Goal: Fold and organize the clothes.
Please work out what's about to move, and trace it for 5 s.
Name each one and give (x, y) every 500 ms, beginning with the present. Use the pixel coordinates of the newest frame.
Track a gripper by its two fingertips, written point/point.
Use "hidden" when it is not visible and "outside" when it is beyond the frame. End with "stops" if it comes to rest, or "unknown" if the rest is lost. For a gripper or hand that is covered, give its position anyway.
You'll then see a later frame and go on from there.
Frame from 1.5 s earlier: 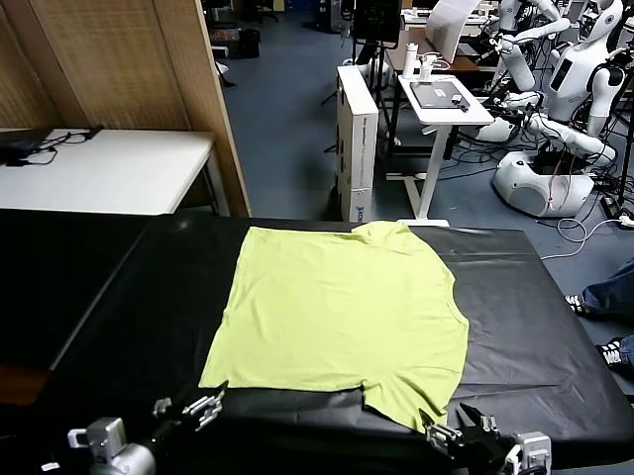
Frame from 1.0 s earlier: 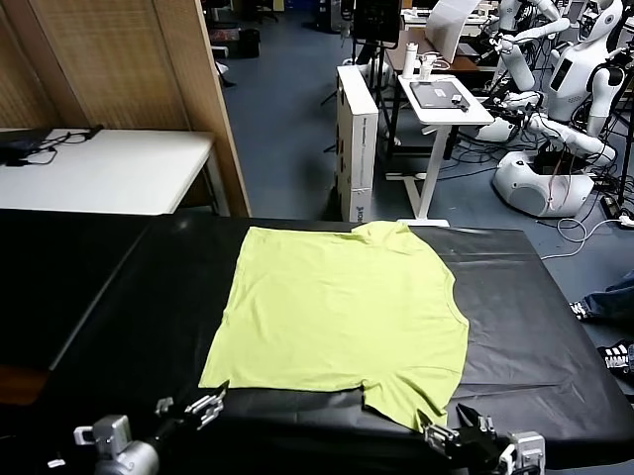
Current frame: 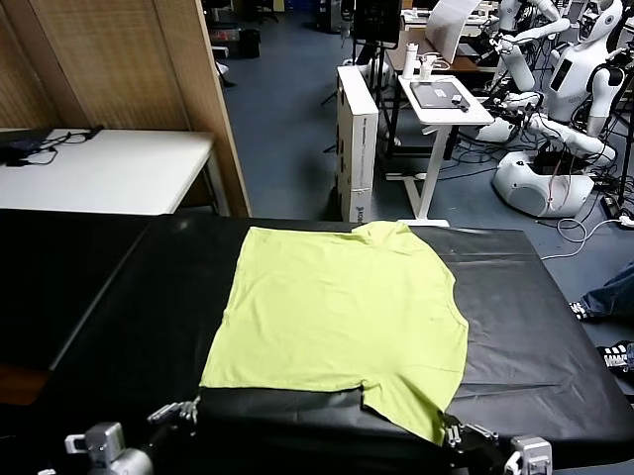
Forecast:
lime green T-shirt: (345, 318) (344, 323) (343, 328) (342, 329) (342, 310) (342, 291) stops
robot's left gripper: (205, 390)/(208, 390) (193, 384)/(223, 380) (197, 388)/(211, 387) (201, 384)/(205, 384) (207, 319)/(210, 319) (223, 309)/(226, 309) (224, 304)/(227, 304) (211, 310)/(218, 309) (205, 334)/(241, 332) (212, 337)/(247, 335) (219, 336)/(239, 335)
robot's right gripper: (441, 409)/(438, 409) (441, 411)/(438, 411) (449, 422)/(445, 423) (448, 375)/(444, 375) (453, 325)/(449, 326) (443, 299)/(440, 299) (444, 301)/(440, 301) (471, 318)/(433, 323) (482, 346)/(444, 352) (476, 351)/(447, 356) (465, 355)/(462, 356)

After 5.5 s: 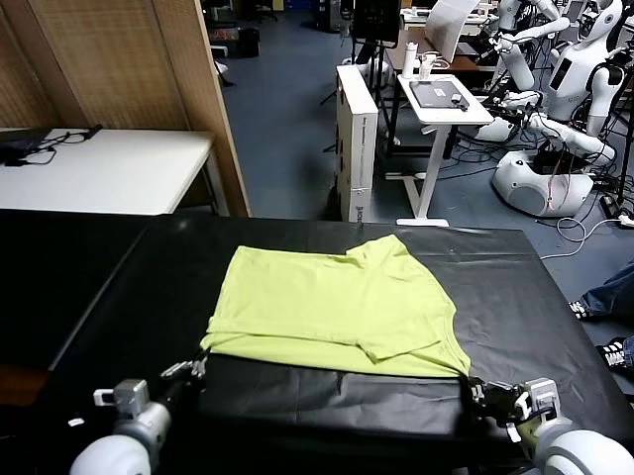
lime green T-shirt: (338, 310) (327, 331) (323, 338) (323, 338) (323, 338) (323, 338) (323, 338) (323, 338) (323, 337) (323, 336) (323, 345)
robot's left gripper: (205, 356)/(208, 356) (189, 379)/(193, 379) (178, 384)/(193, 383) (170, 302)/(208, 300) (202, 275)/(235, 275) (200, 267)/(232, 266) (204, 265)/(234, 264) (207, 271)/(237, 271) (222, 269)/(225, 269) (207, 265)/(210, 265) (204, 290)/(207, 291)
robot's right gripper: (465, 380)/(461, 381) (461, 406)/(457, 408) (479, 392)/(436, 406) (464, 294)/(428, 301) (425, 267)/(394, 272) (416, 260)/(386, 265) (417, 262)/(387, 266) (406, 264)/(391, 266) (402, 254)/(399, 254) (413, 259)/(410, 259) (425, 302)/(421, 303)

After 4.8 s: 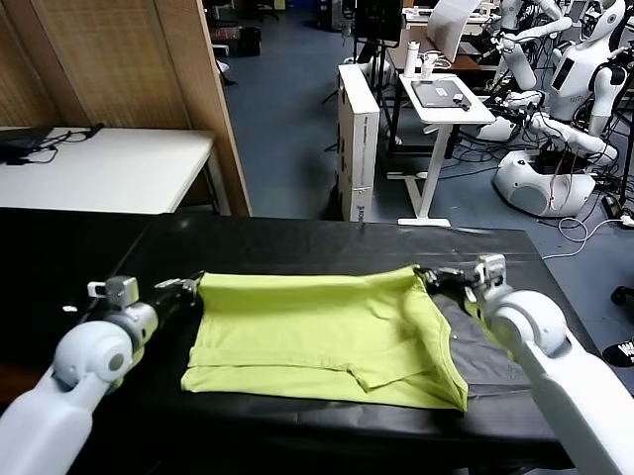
lime green T-shirt: (323, 338) (323, 355) stops
robot's left gripper: (202, 276)/(206, 277) (199, 319)/(202, 320) (194, 340)/(197, 340) (177, 342)/(202, 344) (175, 313)/(210, 312) (187, 311)/(221, 309) (198, 315)/(219, 314) (203, 311)/(207, 311) (183, 311)/(208, 309) (173, 337)/(204, 333) (180, 346)/(209, 340)
robot's right gripper: (424, 282)/(421, 283) (424, 320)/(421, 321) (425, 335)/(422, 336) (448, 319)/(413, 333) (453, 303)/(419, 311) (446, 301)/(413, 304) (436, 305)/(417, 307) (431, 305)/(428, 305) (455, 278)/(421, 282) (488, 300)/(450, 304) (497, 306)/(458, 309)

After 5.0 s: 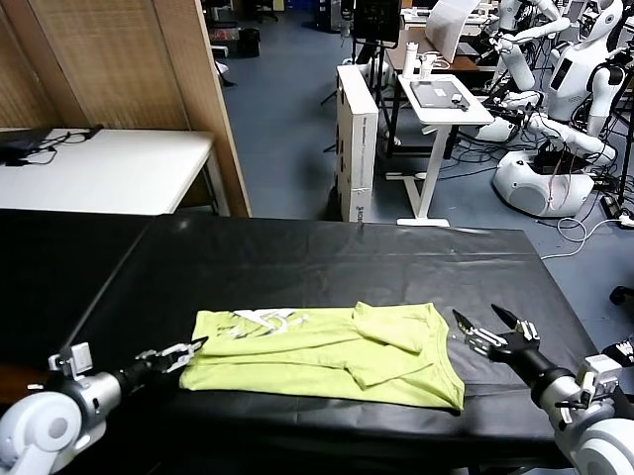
lime green T-shirt: (323, 355) (323, 355) (323, 355) (316, 355) (285, 354) (284, 353) (314, 353) (328, 354) stops
robot's left gripper: (180, 346)/(209, 340) (188, 353)/(217, 347) (195, 353)/(223, 346) (201, 349)/(212, 346) (152, 342)/(157, 341) (217, 327)/(221, 327) (329, 334)/(333, 334) (365, 341)/(369, 341) (368, 347)/(374, 347) (330, 340)/(364, 341) (261, 339)/(295, 336)
robot's right gripper: (497, 306)/(458, 309) (496, 305)/(456, 309) (492, 303)/(451, 308) (492, 299)/(451, 305) (491, 301)/(450, 306) (505, 313)/(462, 318) (512, 331)/(468, 335) (508, 334)/(465, 338) (501, 332)/(458, 338) (453, 328)/(416, 343) (404, 319)/(375, 338)

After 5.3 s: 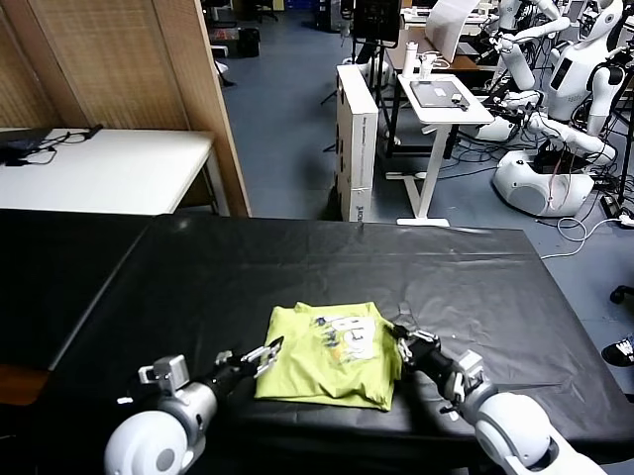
lime green T-shirt: (331, 356) (331, 356) (331, 356) (331, 356) (331, 356) (331, 356) (265, 348) (163, 319) (227, 326) (291, 350) (291, 350)
robot's left gripper: (250, 343)/(284, 339) (244, 350)/(278, 346) (245, 326)/(279, 324) (253, 338)/(286, 334) (259, 345)/(291, 340) (276, 343)/(283, 341) (216, 321)/(220, 320) (143, 279)/(148, 279) (281, 314)/(285, 313) (304, 330)/(333, 328) (271, 331)/(305, 328)
robot's right gripper: (391, 320)/(386, 324) (397, 315)/(384, 322) (419, 305)/(385, 325) (420, 301)/(386, 322) (421, 301)/(386, 321) (421, 299)/(386, 320) (425, 300)/(390, 317) (422, 307)/(387, 324) (416, 319)/(381, 336) (397, 327)/(363, 342) (369, 349)/(337, 356)

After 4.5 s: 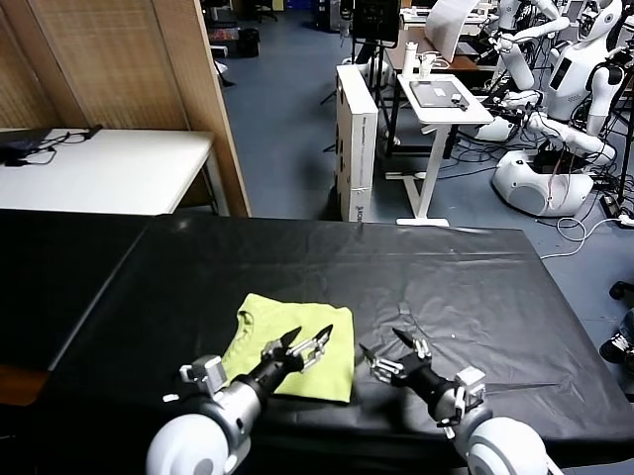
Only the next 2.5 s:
lime green T-shirt: (291, 350) (291, 350) (298, 350) (334, 349) stops
robot's left gripper: (304, 330)/(333, 328) (271, 331)/(305, 328) (257, 330)/(292, 326) (244, 321)/(279, 316) (214, 303)/(252, 301) (173, 324)/(218, 327)
robot's right gripper: (397, 327)/(363, 342) (369, 349)/(337, 356) (354, 349)/(351, 350) (399, 341)/(396, 342) (436, 318)/(399, 328) (467, 295)/(423, 308)

